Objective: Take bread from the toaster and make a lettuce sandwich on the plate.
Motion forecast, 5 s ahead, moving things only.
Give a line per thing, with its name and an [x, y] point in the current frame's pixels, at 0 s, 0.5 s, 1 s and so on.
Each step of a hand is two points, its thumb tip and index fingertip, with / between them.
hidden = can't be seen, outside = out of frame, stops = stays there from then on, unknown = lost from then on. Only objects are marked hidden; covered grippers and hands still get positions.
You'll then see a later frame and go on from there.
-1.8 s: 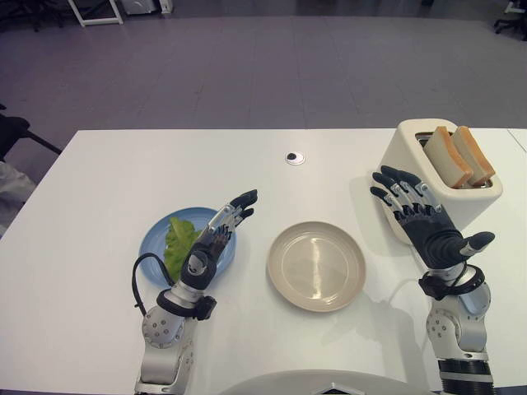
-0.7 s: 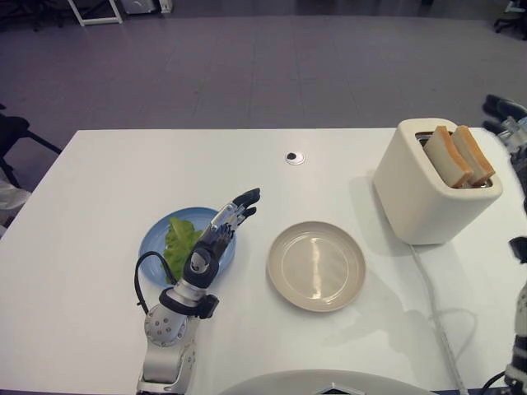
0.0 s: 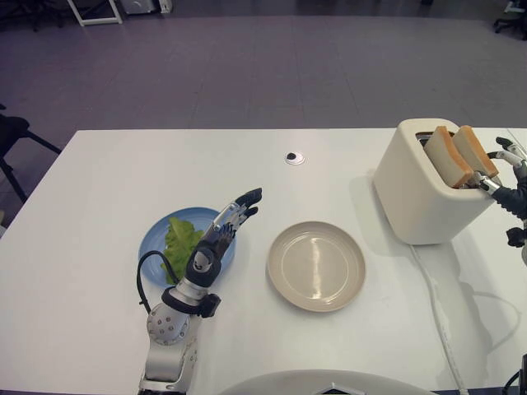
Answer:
white bread slice: [468, 161] [481, 144] [406, 186] [351, 224] [326, 254] [316, 267] stops
green lettuce leaf: [188, 250] [188, 250] [188, 250] [188, 250] [188, 250] [188, 250] [184, 244] [219, 228] [282, 207] [326, 252] [322, 259]
left robot hand: [201, 258]/[261, 190] [201, 258]/[261, 190] [202, 256]/[262, 189] [201, 251]/[252, 184] [194, 241]/[228, 174] [198, 256]/[199, 202] [190, 258]/[187, 231] [215, 239]/[221, 223] [268, 220]/[278, 203] [320, 269]/[330, 248] [322, 297]/[330, 253]
right robot hand: [475, 175]/[489, 155] [497, 153]/[506, 136] [425, 180]/[430, 157] [372, 202]/[369, 179] [349, 215]/[331, 204] [359, 208]/[320, 195] [374, 199]/[322, 181] [390, 194]/[334, 172] [413, 186]/[354, 158] [411, 186]/[353, 158] [420, 183]/[362, 151]

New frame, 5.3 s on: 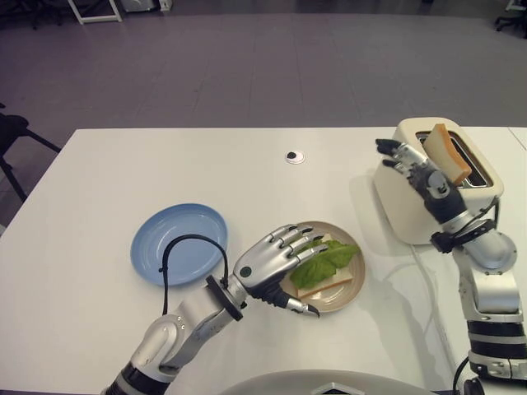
white bread slice: [441, 164] [441, 162] [440, 160] [441, 129] [356, 202] [333, 266] [320, 260] [318, 258] [318, 260] [319, 262] [314, 258]
left robot hand: [319, 314]/[327, 247] [293, 292]/[300, 226] [267, 270]/[273, 205] [262, 268]/[267, 204] [261, 268]/[266, 204] [265, 270]/[272, 206] [299, 318]/[311, 247] [321, 343]/[337, 277] [322, 335]/[337, 280] [289, 333]/[301, 300] [281, 333]/[293, 314]
right robot hand: [435, 179]/[376, 142] [441, 175]/[416, 145] [446, 171]/[455, 149] [470, 131]/[482, 113] [382, 194]/[374, 174] [348, 251]/[338, 237] [328, 241]/[322, 225] [320, 239]/[317, 223] [347, 217]/[317, 182] [377, 276]/[352, 246] [371, 322]/[361, 304]

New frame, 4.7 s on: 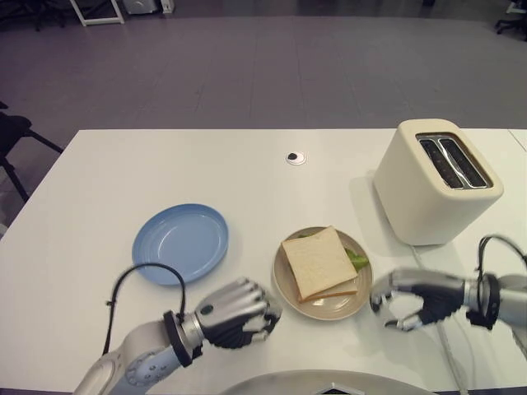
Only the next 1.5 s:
white bread slice: [321, 274] [313, 263] [290, 211] [291, 211]
white bread slice: [319, 262] [311, 255] [287, 202] [287, 202]
green lettuce leaf: [325, 262] [317, 253] [294, 202] [295, 202]
beige plate: [323, 273] [315, 263] [291, 211] [291, 210]
left robot hand: [267, 333]/[278, 313] [291, 332]/[302, 315] [279, 265]/[286, 249] [273, 299]/[280, 225]
right robot hand: [385, 325]/[375, 306] [361, 319]/[352, 302] [319, 258]/[317, 244] [384, 286]/[322, 214]

